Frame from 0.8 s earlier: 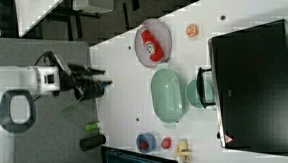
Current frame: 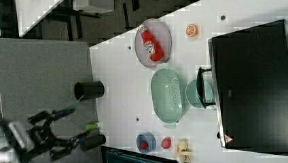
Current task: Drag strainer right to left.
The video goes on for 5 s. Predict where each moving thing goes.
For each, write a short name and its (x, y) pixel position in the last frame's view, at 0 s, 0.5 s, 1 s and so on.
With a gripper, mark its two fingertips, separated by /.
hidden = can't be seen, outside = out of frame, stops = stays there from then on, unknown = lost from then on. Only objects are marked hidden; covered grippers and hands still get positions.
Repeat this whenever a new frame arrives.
green oval strainer: (166, 96) (166, 96) (166, 96) (166, 96) (166, 96) (162, 96) (157, 97) (149, 97) (140, 97) (132, 97) (126, 98)
robot gripper: (75, 110)/(87, 134) (128, 99)/(136, 118) (156, 93)/(161, 110) (164, 91)/(168, 108) (171, 89)/(174, 106) (165, 89)/(167, 106) (158, 88)/(160, 105) (149, 89)/(150, 105) (138, 90)/(140, 105) (132, 90)/(134, 105) (126, 90)/(129, 105)

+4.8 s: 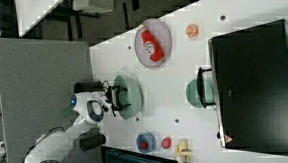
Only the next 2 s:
green oval strainer: (127, 97) (124, 98) (121, 99) stops
robot gripper: (128, 90)/(131, 105) (124, 91)/(126, 106) (120, 92)/(122, 107) (122, 96)/(123, 110) (122, 97)/(124, 111)

